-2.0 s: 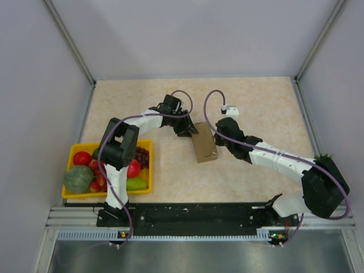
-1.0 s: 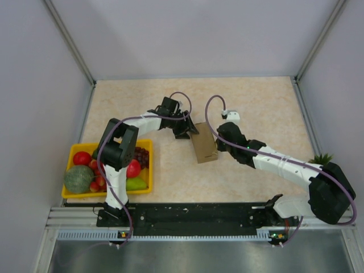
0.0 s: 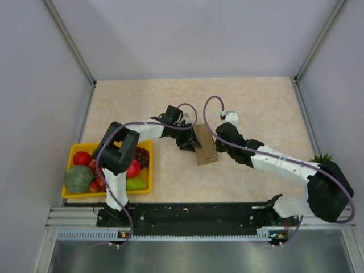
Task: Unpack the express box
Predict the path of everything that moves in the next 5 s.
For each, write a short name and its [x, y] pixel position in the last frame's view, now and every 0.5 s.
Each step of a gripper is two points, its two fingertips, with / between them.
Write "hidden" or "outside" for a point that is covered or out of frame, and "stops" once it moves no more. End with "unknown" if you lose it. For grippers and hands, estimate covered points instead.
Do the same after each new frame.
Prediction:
yellow utility knife: [217, 144] [219, 144] [219, 144] [218, 142] [217, 141] [216, 141] hidden [219, 148] [220, 150] [220, 152] [220, 148]
robot's right gripper: [218, 142]/[219, 142] [220, 141]/[221, 141] [219, 141]/[220, 141] [220, 141]/[221, 141] [218, 137]/[219, 137] [217, 138]/[218, 138] [217, 143]/[218, 143] [219, 146]/[220, 146] [219, 148]/[220, 148] stops

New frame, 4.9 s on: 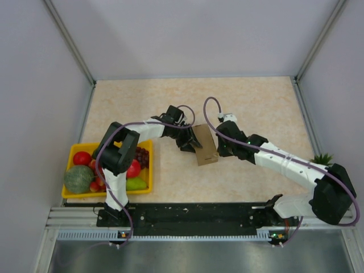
brown cardboard box: [205, 144] [204, 143] [203, 142] [193, 144] [189, 145] [191, 145] [194, 146] [198, 148] [203, 146] [206, 146] [206, 146]
yellow utility knife: [219, 152] [223, 119] hidden [202, 151] [205, 145] hidden [210, 126] [218, 142] [219, 156] [218, 145] [211, 142]
robot's left gripper: [195, 151]/[200, 147] [193, 149]/[200, 145] [181, 152]/[194, 150] [173, 159]/[176, 159] [168, 163]/[169, 163] [175, 166]/[175, 166] [176, 160]/[177, 160] [175, 150]/[177, 149] [188, 129]/[196, 127] [177, 127]/[189, 122] [189, 139]/[198, 136]
robot's right gripper: [220, 150]/[221, 149] [225, 117]/[226, 117] [226, 125]/[227, 124] [208, 147]/[209, 147] [210, 137]/[211, 136] [208, 114]/[209, 113] [204, 122]/[205, 121] [219, 142]/[220, 141] [218, 154]/[219, 154] [217, 143]/[218, 142] [209, 139]/[210, 138]

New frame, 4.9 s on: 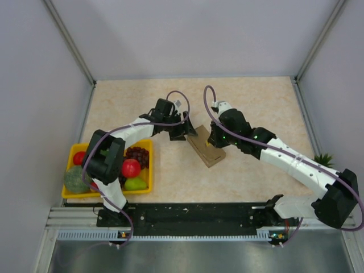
yellow utility knife: [211, 142] [207, 142] [205, 138] [204, 139] [204, 137] [204, 139] [203, 140] hidden hidden hidden hidden
robot's right gripper: [210, 140]/[211, 139] [206, 140]/[207, 140] [204, 137]/[205, 136] [202, 137]/[203, 137] [203, 136]/[204, 135] [202, 137]/[203, 137] [202, 139]/[203, 139] [202, 146]/[203, 146] [205, 150]/[206, 149] [206, 153]/[207, 152] [208, 155]/[209, 154]

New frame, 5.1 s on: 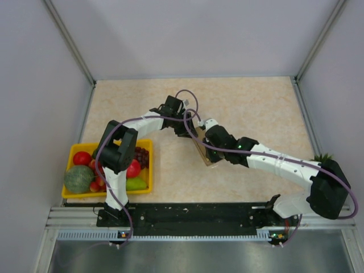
brown cardboard box: [208, 144] [208, 144] [207, 145] [205, 146] [195, 149] [195, 149] [195, 149] [202, 147] [204, 146] [207, 147] [207, 147]
yellow utility knife: hidden hidden hidden hidden [209, 144] [212, 121] [208, 119] [219, 129] [226, 151] [227, 152] [227, 139]
robot's left gripper: [192, 137]/[196, 135] [192, 136]/[196, 135] [189, 136]/[197, 134] [178, 132]/[188, 129] [166, 145]/[172, 142] [168, 157]/[171, 156] [177, 170]/[179, 170] [181, 160]/[183, 160] [186, 135]/[189, 134] [181, 130]/[192, 126] [187, 142]/[197, 137]
robot's right gripper: [208, 155]/[209, 155] [209, 155]/[210, 154] [219, 140]/[220, 140] [222, 143]/[223, 143] [207, 149]/[208, 148] [214, 113]/[215, 113] [208, 117]/[209, 117] [219, 127]/[220, 127] [227, 149]/[228, 149] [227, 150]/[228, 150] [228, 135]/[229, 135]

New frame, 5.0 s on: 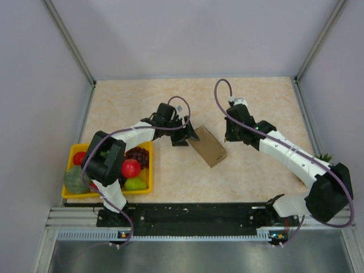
brown cardboard box: [207, 147] [209, 146] [203, 148] [195, 150] [195, 150] [195, 150] [195, 150] [196, 150] [198, 148] [197, 145] [196, 144]
yellow utility knife: [227, 138] [221, 135] [217, 134] [211, 132] [215, 135] [226, 148] [217, 163] [219, 155] [220, 145] [222, 134] [227, 130]
robot's left gripper: [188, 144]/[199, 139] [197, 147]/[199, 146] [193, 148]/[194, 148] [186, 155]/[187, 155] [178, 153]/[180, 151] [169, 125]/[179, 122] [181, 127]/[189, 124] [181, 134]/[187, 132] [179, 144]/[183, 142] [172, 147]/[184, 145] [179, 127]/[192, 131]
robot's right gripper: [228, 135]/[229, 135] [221, 134]/[222, 133] [216, 134]/[217, 134] [211, 130]/[212, 129] [216, 132]/[217, 132] [227, 144]/[228, 144] [218, 161]/[219, 161] [218, 154]/[219, 154] [222, 141]/[223, 141] [221, 131]/[222, 131] [229, 127]/[230, 127]

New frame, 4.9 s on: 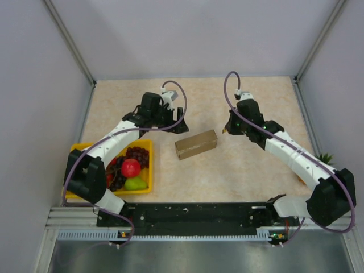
yellow utility knife: [226, 130] [231, 134] [233, 136] [226, 129] [224, 126] [224, 128] [223, 130] [223, 133] [223, 134] [224, 136] [225, 138]
robot's left gripper: [176, 127]/[188, 130] [194, 136]/[207, 147] [194, 140]/[203, 149] [194, 143]/[200, 150] stops
robot's right gripper: [228, 126]/[229, 126] [233, 131]/[234, 131] [234, 134]/[235, 134] [227, 127]/[228, 127] [224, 125]/[224, 125] [223, 128]/[224, 128] [223, 128]/[224, 128] [224, 131]/[225, 131] [224, 132]/[225, 132] [226, 135]/[227, 135] [227, 137]/[228, 137]

